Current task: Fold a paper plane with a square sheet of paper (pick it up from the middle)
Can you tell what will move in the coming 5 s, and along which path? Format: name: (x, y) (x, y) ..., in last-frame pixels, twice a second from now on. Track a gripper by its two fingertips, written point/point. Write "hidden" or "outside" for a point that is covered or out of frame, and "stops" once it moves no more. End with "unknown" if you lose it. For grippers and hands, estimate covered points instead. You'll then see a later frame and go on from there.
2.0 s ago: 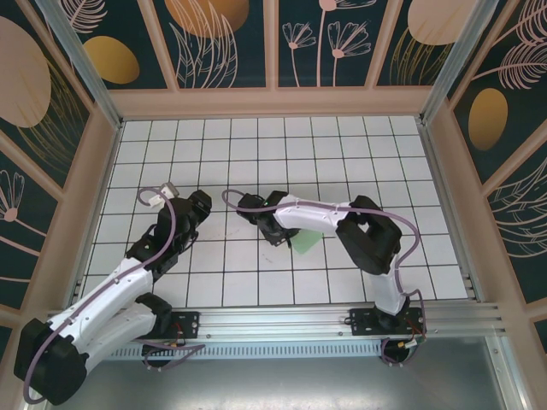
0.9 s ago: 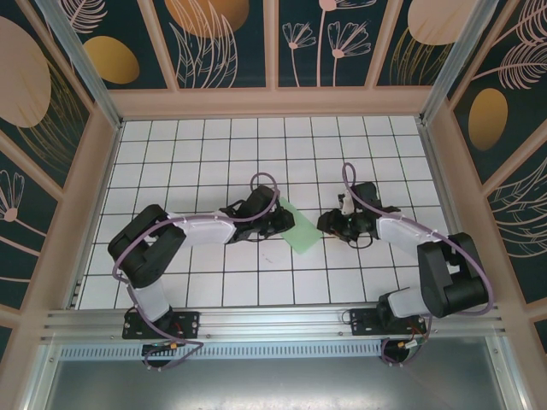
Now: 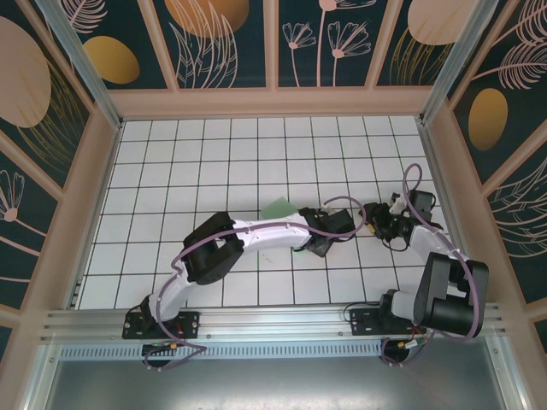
green sheet of paper: (290, 225) (285, 222) (282, 222) (279, 222) (277, 223) stops
robot's left gripper: (301, 232)/(319, 243) (301, 230)/(310, 237) (304, 230)/(304, 231) (298, 229)/(299, 229) (288, 236)/(289, 235) (286, 237)/(286, 237) (285, 239)/(285, 239) (279, 237)/(280, 237) (275, 235)/(276, 235) (273, 237)/(274, 237) (271, 240)/(271, 239)
robot's right gripper: (359, 212)/(365, 221) (357, 216)/(363, 225) (355, 216)/(361, 225) (335, 213)/(341, 219) (312, 213)/(318, 216) (286, 202)/(288, 202) (278, 212)/(280, 212) stops

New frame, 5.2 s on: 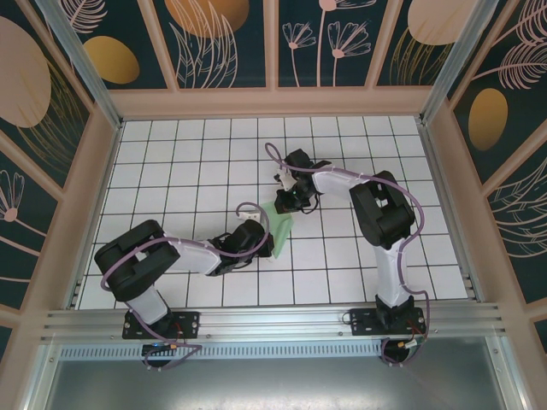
robot's right gripper: (278, 212)/(280, 212) (277, 211)/(279, 211) (278, 211)/(279, 211) (279, 211)/(280, 211) (288, 191)/(290, 191) (288, 219)/(289, 220) (290, 229)/(291, 229) (292, 225)/(294, 226) (296, 222)/(297, 222) (298, 217)/(299, 218) (300, 220)/(301, 221)

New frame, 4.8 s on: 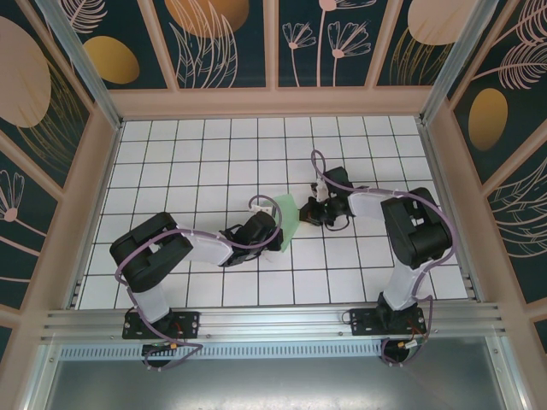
robot's right gripper: (299, 219)/(300, 220) (298, 216)/(300, 216) (291, 230)/(292, 231) (291, 234)/(292, 234) (286, 237)/(288, 238) (288, 242)/(289, 242) (285, 245)/(286, 246) (285, 245)/(286, 246) (285, 250)/(286, 251) (285, 250)/(286, 251) (284, 243)/(285, 244)

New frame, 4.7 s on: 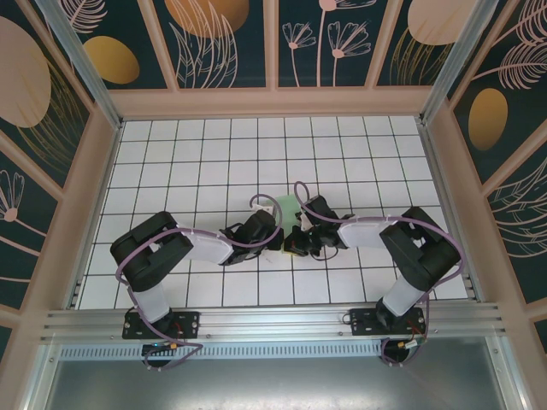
robot's left gripper: (279, 234)/(281, 234) (279, 234)/(281, 234) (278, 235)/(281, 235) (279, 234)/(282, 235) (279, 234)/(282, 235) (279, 234)/(282, 235) (278, 234)/(283, 234) (269, 225)/(282, 225) (283, 223)/(286, 223) (276, 233)/(278, 233) (277, 233)/(278, 233)
robot's right gripper: (285, 250)/(286, 250) (283, 244)/(284, 245) (283, 245)/(283, 246) (289, 252)/(290, 252) (287, 250)/(287, 251) (284, 251)/(285, 251) (286, 250)/(287, 250) (309, 224)/(310, 225) (304, 221)/(307, 223) (298, 219)/(304, 222) (292, 219)/(298, 222)

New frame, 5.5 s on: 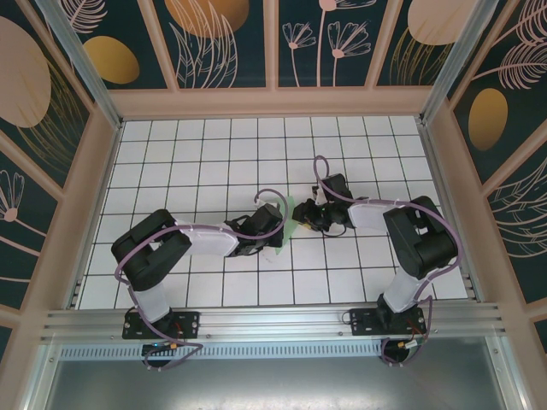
robot's right gripper: (293, 218)/(300, 222) (294, 218)/(300, 222) (293, 217)/(299, 221) (295, 214)/(301, 218) (293, 217)/(299, 221) (293, 217)/(300, 221) (292, 215)/(298, 219) (293, 217)/(296, 219) (289, 215)/(294, 217) (284, 211)/(290, 213) (287, 216)/(288, 216)

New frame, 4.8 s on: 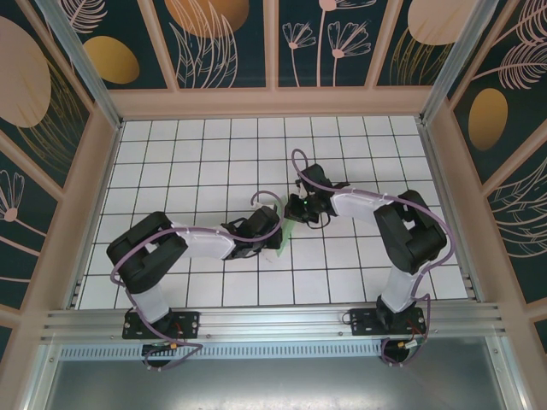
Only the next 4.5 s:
robot's left gripper: (275, 234)/(278, 234) (265, 225)/(277, 226) (271, 233)/(285, 236) (275, 231)/(281, 232) (274, 231)/(284, 233) (276, 232)/(283, 233) (277, 232)/(281, 233) (278, 232)/(281, 233) (275, 239)/(276, 239) (276, 237)/(277, 237)

